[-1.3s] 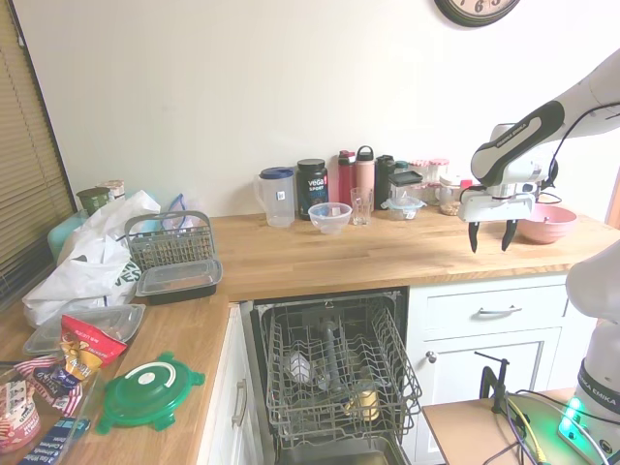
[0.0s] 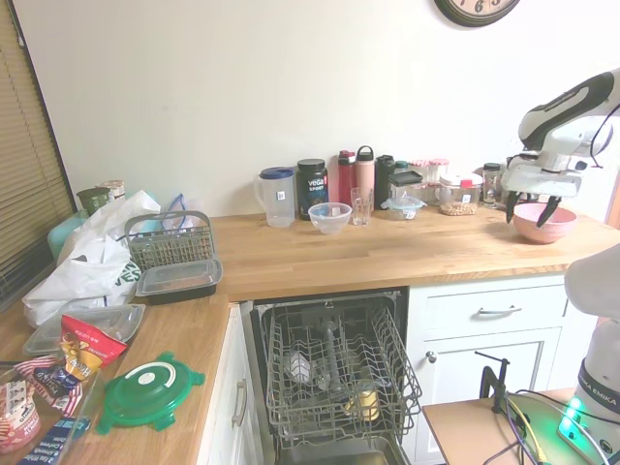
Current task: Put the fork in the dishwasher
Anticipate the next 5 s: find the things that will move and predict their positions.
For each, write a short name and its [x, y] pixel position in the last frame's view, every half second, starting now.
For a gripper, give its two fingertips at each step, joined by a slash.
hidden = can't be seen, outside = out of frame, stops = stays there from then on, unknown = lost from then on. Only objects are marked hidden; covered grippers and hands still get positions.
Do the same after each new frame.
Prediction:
metal fork: [545, 220] [545, 220] [545, 220] [545, 220] [545, 220] [545, 220] [545, 220] [545, 220] [543, 219] [558, 208] [556, 204]
robot gripper: [509, 223]/[539, 227] [528, 200]/[560, 208] [519, 200]/[548, 209] [517, 203]/[544, 213] [523, 212]/[552, 219] [528, 218]/[555, 223] [531, 219]/[553, 223] [535, 220]/[547, 222] [537, 220]/[547, 220] [553, 209]/[563, 209] [551, 205]/[560, 206]

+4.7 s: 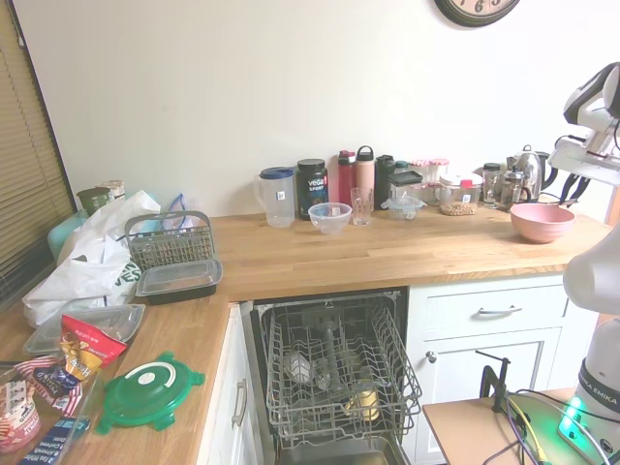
metal fork: [565, 202] [549, 205] [516, 215] [468, 251] [428, 277] [418, 295] [397, 322] hidden hidden hidden [363, 396]
robot gripper: [561, 203]/[570, 204] [543, 207]/[551, 207] [508, 217]/[516, 215] [462, 252]/[469, 251] [423, 278]/[430, 275] [413, 296]/[420, 292] [393, 323]/[399, 317] [377, 345]/[383, 338] [368, 363]/[375, 355] [360, 373]/[371, 360] [349, 367]/[368, 349]

